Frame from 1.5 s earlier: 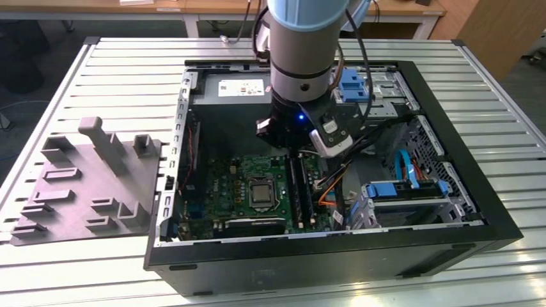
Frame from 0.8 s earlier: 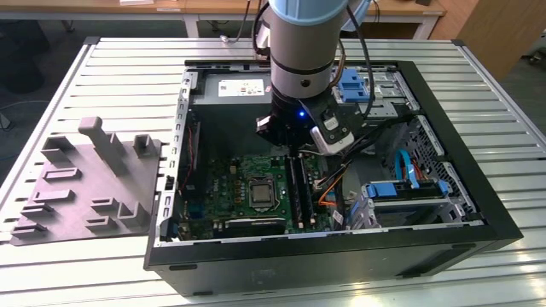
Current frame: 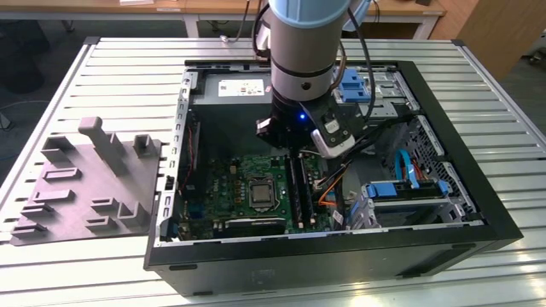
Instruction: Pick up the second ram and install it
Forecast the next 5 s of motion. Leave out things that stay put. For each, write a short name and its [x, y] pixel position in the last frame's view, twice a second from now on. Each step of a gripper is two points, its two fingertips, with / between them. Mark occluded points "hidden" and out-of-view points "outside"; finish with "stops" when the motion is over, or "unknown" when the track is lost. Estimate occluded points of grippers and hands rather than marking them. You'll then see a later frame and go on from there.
gripper: [295, 159]/[295, 159] [296, 163]/[296, 163] [297, 166]/[296, 167] [297, 170]/[297, 170] [298, 174]/[297, 174] [298, 179]/[298, 179] [299, 184]/[299, 184] [300, 188]/[300, 188] [301, 193]/[300, 193] [301, 196]/[301, 196] [304, 196]/[304, 196]

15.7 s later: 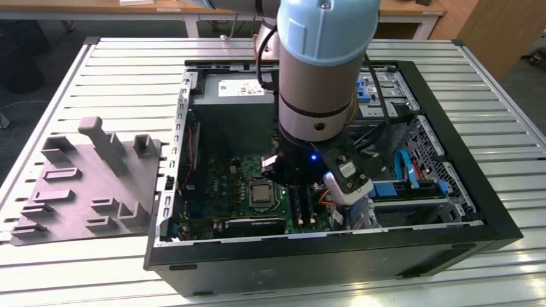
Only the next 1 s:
gripper: [303, 197]/[303, 197] [302, 191]/[302, 191] [301, 185]/[301, 185]

